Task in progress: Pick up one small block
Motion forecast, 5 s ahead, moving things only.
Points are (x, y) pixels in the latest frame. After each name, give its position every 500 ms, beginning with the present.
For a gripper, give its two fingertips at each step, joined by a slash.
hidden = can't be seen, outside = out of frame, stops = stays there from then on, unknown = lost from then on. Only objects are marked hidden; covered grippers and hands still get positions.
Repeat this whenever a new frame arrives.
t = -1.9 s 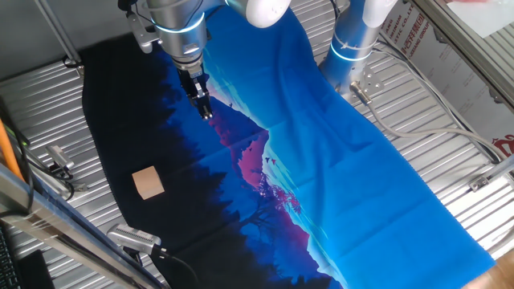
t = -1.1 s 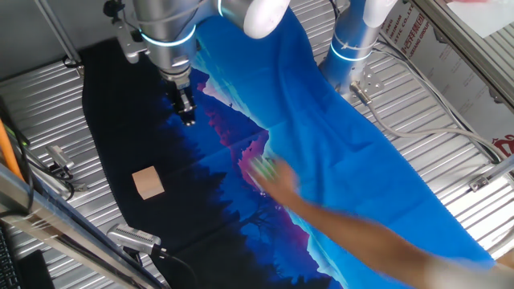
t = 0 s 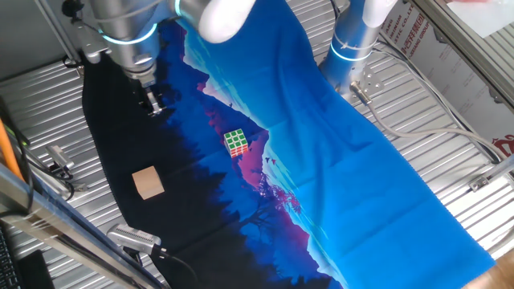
gripper: (153, 114)/(153, 114) (146, 120)/(146, 120) (136, 121)/(136, 121) stops

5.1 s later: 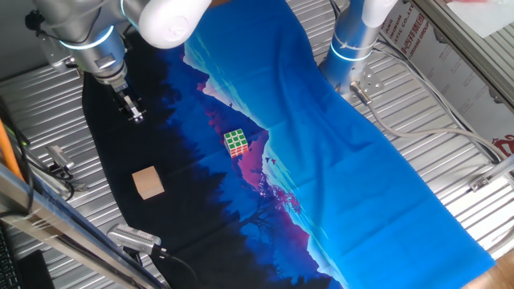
gripper: (138, 120)/(138, 120) (138, 124)/(136, 120) (135, 133)/(130, 124) (128, 134)/(127, 134) (119, 145)/(119, 145) (113, 154)/(113, 154) (113, 156)/(113, 156) (111, 159)/(111, 159) (115, 152)/(115, 152) stops

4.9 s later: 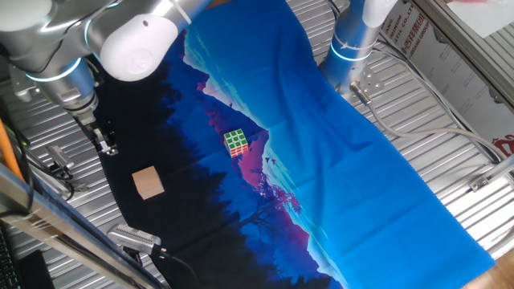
gripper: (114, 152)/(114, 152) (113, 152)/(113, 152) (113, 152)/(113, 152) (116, 152)/(116, 152) (125, 151)/(125, 151) (126, 167)/(126, 167) (133, 174)/(133, 174) (135, 177)/(132, 172) (140, 186)/(130, 165) (143, 192)/(129, 163) (145, 197)/(132, 169)

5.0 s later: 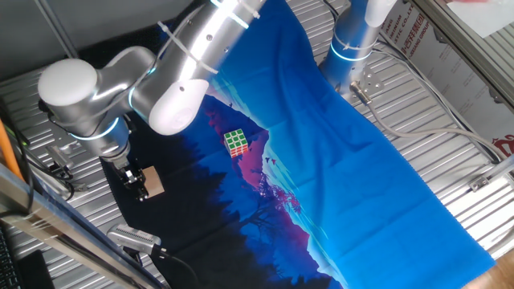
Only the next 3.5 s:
small wooden block: (148, 182) (148, 182) (148, 182) (149, 181) (149, 177) (149, 169) (154, 155) (160, 142)
gripper: (145, 196)/(132, 168) (149, 200)/(136, 173) (152, 198)/(140, 171) (152, 190)/(144, 174) (150, 186)/(142, 171) (150, 176)/(142, 160) (154, 161)/(145, 145) (162, 148)/(152, 133)

